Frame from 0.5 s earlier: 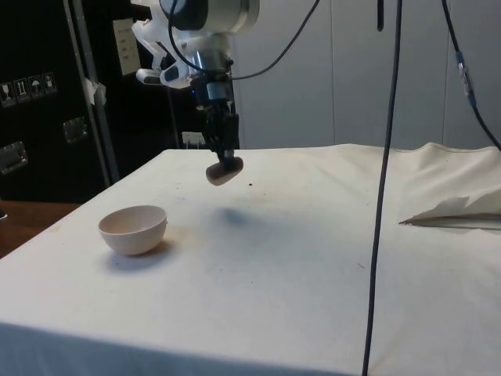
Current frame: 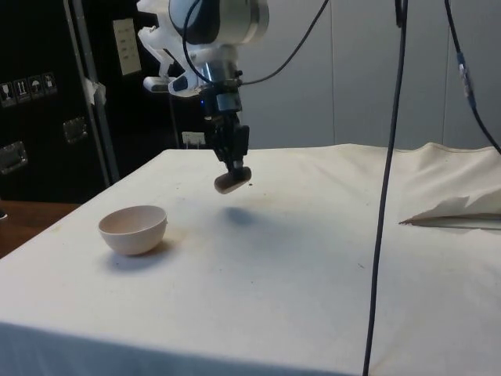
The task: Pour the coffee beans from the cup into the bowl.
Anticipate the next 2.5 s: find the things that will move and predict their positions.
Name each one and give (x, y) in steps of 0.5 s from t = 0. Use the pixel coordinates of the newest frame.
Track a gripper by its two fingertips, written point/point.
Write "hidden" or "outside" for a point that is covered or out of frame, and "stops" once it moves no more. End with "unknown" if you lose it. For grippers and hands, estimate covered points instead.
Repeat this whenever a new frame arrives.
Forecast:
small brown cup: (233, 180) (240, 184) (247, 188) (253, 193) (257, 201) (261, 208)
black robot gripper: (233, 175)/(239, 179) (240, 179)/(246, 184) (247, 183)/(253, 188) (250, 186)/(259, 191) (248, 185)/(263, 191) (246, 185)/(267, 192)

